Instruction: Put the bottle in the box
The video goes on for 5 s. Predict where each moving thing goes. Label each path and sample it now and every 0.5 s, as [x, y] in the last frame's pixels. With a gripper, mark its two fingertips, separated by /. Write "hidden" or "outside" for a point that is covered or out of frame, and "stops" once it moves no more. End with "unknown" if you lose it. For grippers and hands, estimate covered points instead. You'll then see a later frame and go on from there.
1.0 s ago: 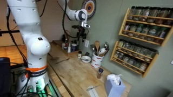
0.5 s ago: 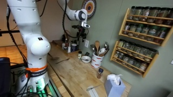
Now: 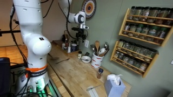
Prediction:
small spice bottle with black cap: [80, 55] [80, 55] [80, 55] [80, 55] [80, 55] [80, 55] [80, 53] [80, 47] [80, 38] [77, 36] [76, 36]
gripper: [83, 43]/[78, 41] [84, 47]/[79, 46] [83, 51]/[78, 49] [82, 52]/[76, 51] [82, 53]/[77, 51] [82, 54]/[79, 53] [82, 53]/[79, 52] [82, 45]/[79, 44] [82, 35]/[79, 36] [79, 35]/[76, 35] [78, 34]/[75, 34]

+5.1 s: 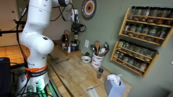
small spice bottle with black cap: [76, 36] [74, 38] [73, 40] [73, 42] [73, 44] [73, 45] stops
gripper: [78, 34]/[75, 34] [76, 36]/[73, 36] [75, 39]/[72, 39] [75, 41]/[72, 41] [74, 42]/[71, 42] [74, 43]/[71, 43] [74, 43]/[71, 42] [75, 44]/[72, 43] [75, 43]/[72, 43] [75, 43]/[72, 43] [75, 40]/[70, 39]

